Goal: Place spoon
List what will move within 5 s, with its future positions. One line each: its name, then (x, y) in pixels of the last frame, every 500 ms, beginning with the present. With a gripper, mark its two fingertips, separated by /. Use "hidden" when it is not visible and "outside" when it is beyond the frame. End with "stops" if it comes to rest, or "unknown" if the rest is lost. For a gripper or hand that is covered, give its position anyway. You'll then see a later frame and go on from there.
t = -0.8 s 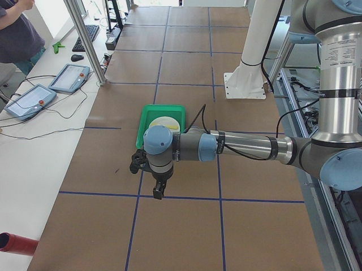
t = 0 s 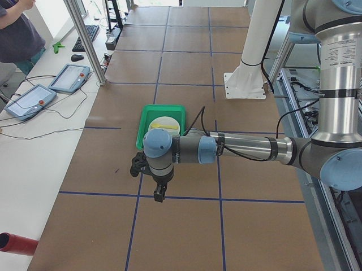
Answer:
robot's left gripper: (162, 197)/(168, 177) (157, 191)/(163, 171) (152, 161)/(157, 145) (155, 136)/(158, 122) (160, 130)/(163, 118) (163, 128)/(165, 121) (166, 128)/(168, 122) (166, 130)/(168, 124) (167, 130)/(168, 125) (167, 129)/(168, 126) (166, 127)/(167, 125)

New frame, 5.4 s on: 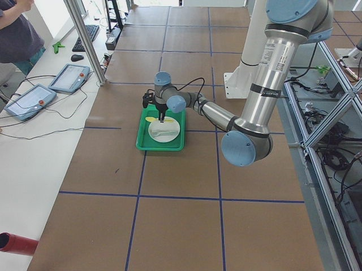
yellow spoon: (158, 120) (162, 114) (165, 112) (167, 113) (168, 114) (168, 114) (168, 114) hidden hidden (168, 114) (168, 114)
robot's left gripper: (162, 122)/(163, 120) (165, 114)/(165, 111) (170, 114)/(170, 112) (172, 115)/(172, 113) (172, 116)/(172, 113) (170, 112)/(170, 108) (160, 111)/(159, 101) (148, 136)/(151, 123) (144, 171)/(151, 156) (157, 192)/(162, 173) (162, 196)/(167, 175)

